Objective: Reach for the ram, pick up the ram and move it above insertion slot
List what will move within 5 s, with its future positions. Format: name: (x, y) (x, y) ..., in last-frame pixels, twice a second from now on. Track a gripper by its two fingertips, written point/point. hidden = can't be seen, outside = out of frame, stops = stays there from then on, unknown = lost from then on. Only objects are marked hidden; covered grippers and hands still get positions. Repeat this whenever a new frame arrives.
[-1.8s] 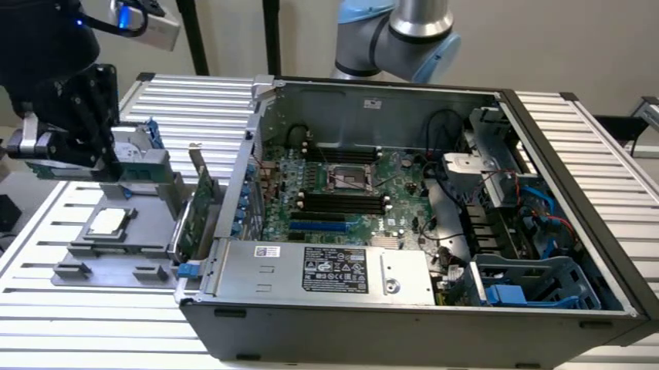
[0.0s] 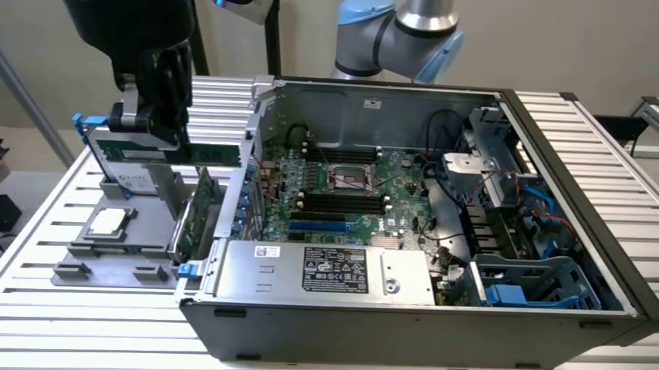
green RAM module: (169, 153) (185, 150) (201, 146) (216, 141) (233, 137) (246, 132) (258, 127) (270, 123) (283, 119) (298, 116) (312, 112)
gripper: (181, 157)/(180, 160) (198, 155)/(197, 157) (213, 151)/(212, 153) (227, 147)/(226, 149) (241, 142)/(240, 145) (254, 138)/(253, 141) (267, 134)/(266, 136) (280, 129)/(280, 131) (293, 125)/(293, 127) (306, 120)/(306, 122) (320, 117)/(320, 119)

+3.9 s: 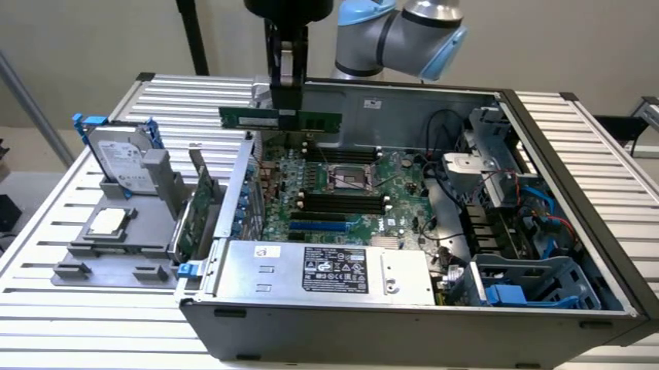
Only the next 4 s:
green RAM module: (280, 120) (295, 116) (309, 113) (324, 109) (338, 105) (349, 103) (358, 103) (362, 105) (364, 107)
gripper: (290, 125)/(290, 128) (304, 121)/(304, 123) (318, 117)/(318, 119) (331, 114)/(332, 116) (344, 111)/(344, 113) (354, 109)/(354, 110) (362, 109)/(362, 111) (367, 111)/(367, 113) (368, 112)/(368, 114)

